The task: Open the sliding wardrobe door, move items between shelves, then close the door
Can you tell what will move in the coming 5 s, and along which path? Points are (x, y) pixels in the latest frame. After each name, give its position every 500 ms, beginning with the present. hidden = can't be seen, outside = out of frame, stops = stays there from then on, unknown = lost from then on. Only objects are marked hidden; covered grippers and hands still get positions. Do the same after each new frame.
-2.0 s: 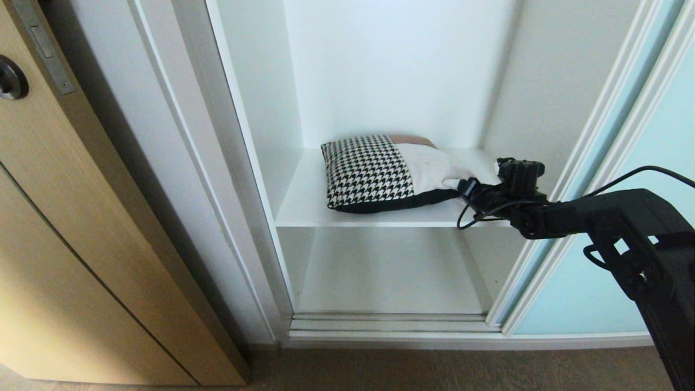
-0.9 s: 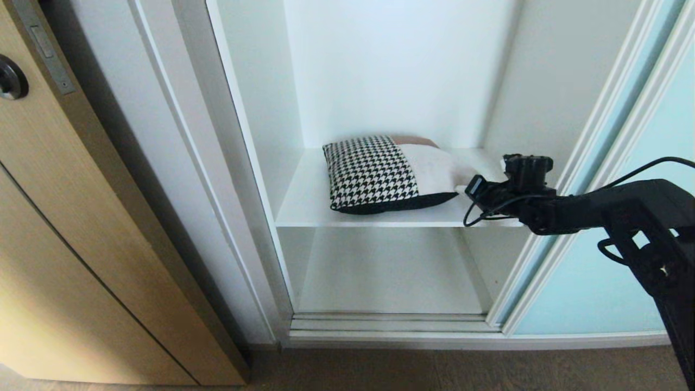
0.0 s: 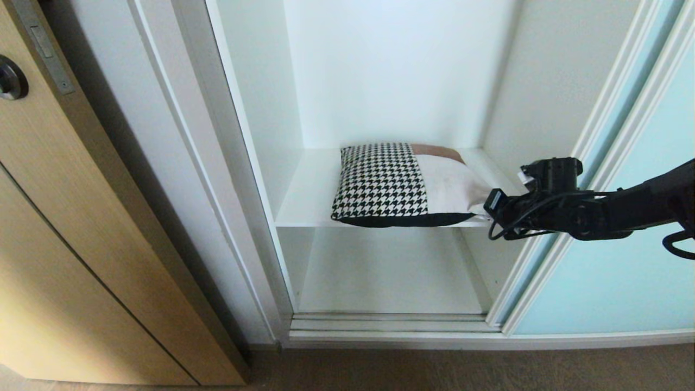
robot's right gripper: (484, 209) (489, 204) (511, 203) (505, 188) (489, 195) (483, 197) (482, 197) (480, 206) (477, 207) (478, 210) (483, 217)

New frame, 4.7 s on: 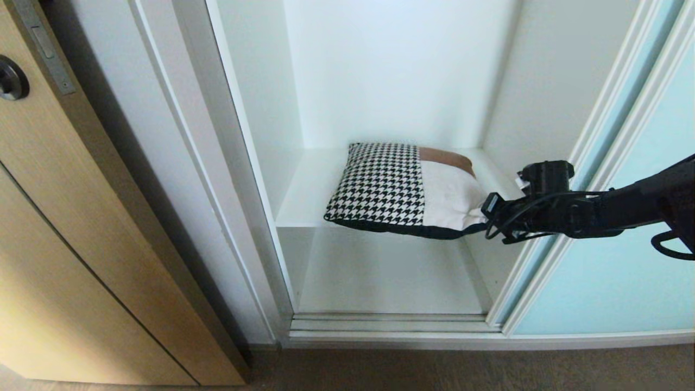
houndstooth patchwork pillow: (406, 191) (406, 191) (407, 191) (408, 191) (410, 192) (414, 195) (418, 197) stops
robot's left gripper: outside (19, 343) (184, 235) (281, 211) (312, 217) (323, 222) (335, 211) (349, 211) stops
robot's right gripper: (482, 215) (483, 216) (486, 211) (486, 214) (487, 216) (494, 223) stops

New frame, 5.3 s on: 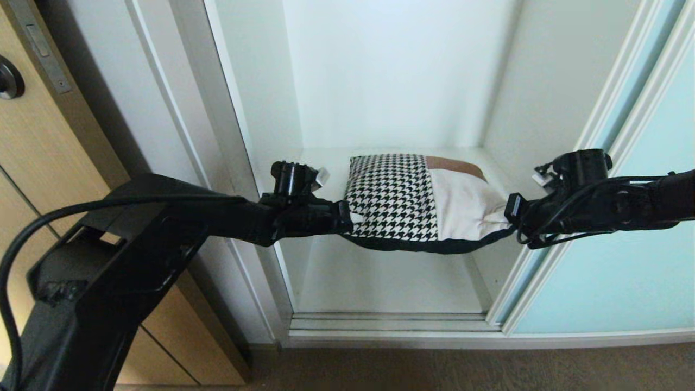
houndstooth patchwork pillow: (424, 203) (428, 215) (439, 227) (448, 246) (457, 279) (465, 310) (463, 310) (461, 310) (457, 311) (452, 314) (450, 316)
robot's left gripper: (355, 214) (374, 213) (369, 209) (368, 215) (373, 243) (379, 264) (379, 265) (380, 262) (374, 259) (369, 270) (368, 272)
robot's right gripper: (497, 220) (498, 219) (515, 214) (521, 226) (537, 256) (543, 266) (543, 269) (541, 267) (534, 273) (527, 277) (524, 279)

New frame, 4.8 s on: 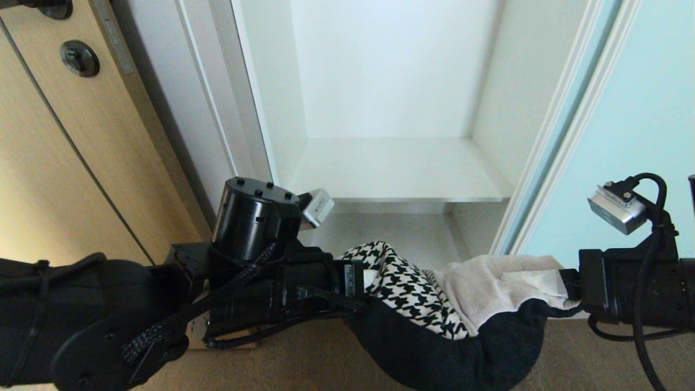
houndstooth patchwork pillow: (450, 316) (450, 316) (450, 316) (448, 316) (448, 316) (448, 315) (448, 313) (444, 300) (425, 243) (408, 197) (396, 197)
robot's left gripper: (368, 272) (369, 273) (371, 274) (375, 279) (376, 281) (378, 283) (378, 284) (374, 286) (357, 232) (344, 167) (346, 204)
robot's right gripper: (525, 278) (523, 280) (522, 281) (517, 280) (515, 282) (514, 283) (511, 281) (508, 282) (489, 237) (474, 161) (454, 197)

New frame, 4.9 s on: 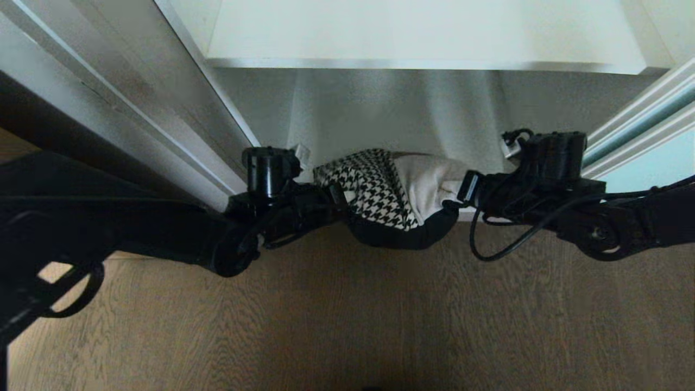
houndstooth patchwork pillow: (396, 197) (390, 196) (384, 195) (380, 182) (378, 173) stops
robot's left gripper: (347, 196) (342, 238) (328, 230) (316, 212) (314, 203) (318, 201) (318, 203) (315, 193) (333, 229) (337, 241) (332, 222)
robot's right gripper: (456, 189) (453, 222) (453, 214) (447, 206) (443, 199) (445, 193) (443, 198) (441, 200) (440, 203) stops

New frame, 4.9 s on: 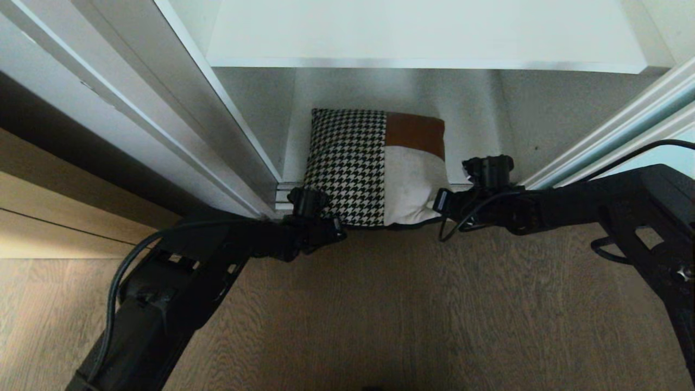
houndstooth patchwork pillow: (377, 168) (379, 162) (379, 163) (378, 166) (378, 166) (382, 165) (384, 163) (384, 163) (384, 159) (384, 150) (382, 148)
robot's left gripper: (333, 225) (325, 198) (326, 206) (329, 212) (337, 212) (339, 200) (345, 207) (341, 207) (341, 208) (336, 207) (321, 204)
robot's right gripper: (438, 206) (435, 210) (433, 213) (437, 207) (452, 201) (438, 223) (419, 244) (419, 248) (423, 220) (429, 199) (431, 195)

